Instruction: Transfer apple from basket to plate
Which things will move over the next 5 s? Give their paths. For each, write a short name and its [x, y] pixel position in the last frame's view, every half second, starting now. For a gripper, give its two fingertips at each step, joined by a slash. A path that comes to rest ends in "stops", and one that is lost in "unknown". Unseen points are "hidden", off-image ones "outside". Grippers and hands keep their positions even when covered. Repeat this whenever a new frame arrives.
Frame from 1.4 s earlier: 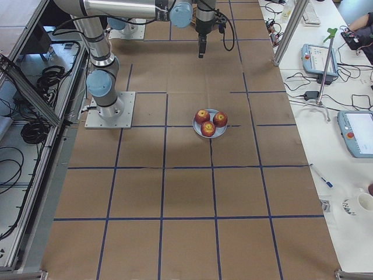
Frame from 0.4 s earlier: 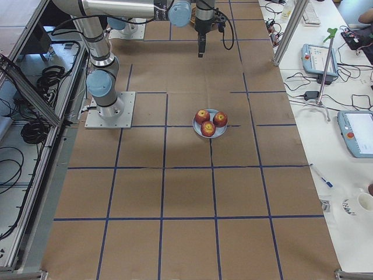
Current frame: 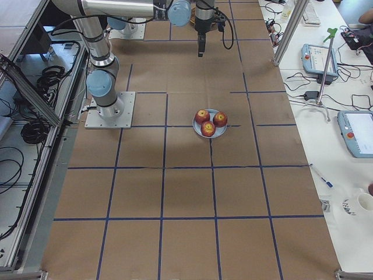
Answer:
robot's left gripper: outside outside outside outside outside/[204, 4] [210, 5]/[205, 11] [208, 11]/[203, 17] [205, 15]/[200, 21] [205, 17]/[201, 22] [206, 18]/[202, 23] [208, 16]/[205, 19]

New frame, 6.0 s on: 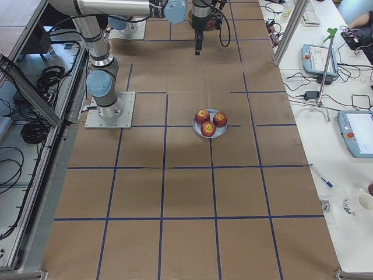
red-yellow apple: [209, 23] [208, 33] [207, 43] [205, 50] [204, 58] stops
robot's left gripper: [210, 20]/[207, 24] [208, 31]/[206, 36] [208, 43]/[206, 48] [208, 52]/[205, 57] [205, 57]/[203, 62] [205, 58]/[202, 63] [205, 58]/[202, 64] [207, 55]/[203, 64] [208, 54]/[204, 62] [210, 51]/[206, 59] [215, 35]/[211, 43]

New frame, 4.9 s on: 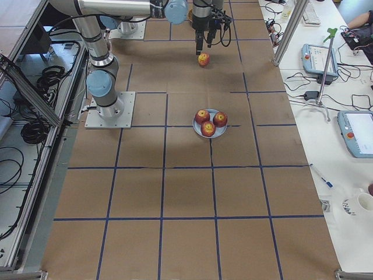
red-yellow apple: [203, 60] [203, 60] [203, 60] [203, 60] [203, 60] [203, 60] [203, 60] [203, 60] [203, 60] [206, 60] [211, 60]
robot's left gripper: [214, 41]/[210, 50] [212, 14]/[210, 23] outside/[206, 2] outside/[202, 1] stops
robot's right gripper: [198, 43]/[198, 55] [198, 43]/[198, 55] [198, 44]/[199, 55] [202, 40]/[202, 51] [209, 36]/[209, 46] [208, 44]/[208, 53] [205, 53]/[205, 62] [204, 57]/[205, 66] [206, 58]/[206, 66] [209, 55]/[209, 61] [213, 45]/[214, 51]

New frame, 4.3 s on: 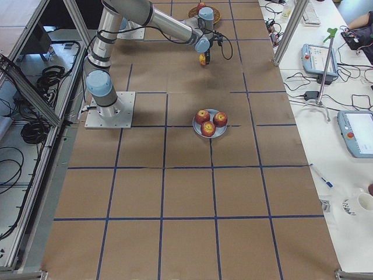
red-yellow apple: [203, 60] [209, 60] [215, 61] [216, 75] [212, 104] [212, 110] [212, 112] stops
robot's right gripper: [207, 58]/[207, 64] [212, 48]/[212, 53] [218, 53]/[218, 59] [223, 82]/[224, 90] [215, 106]/[216, 114] [213, 111]/[215, 119] [213, 112]/[215, 120] [220, 104]/[222, 117] [219, 78]/[222, 92] [203, 45]/[204, 56] [198, 39]/[200, 50]

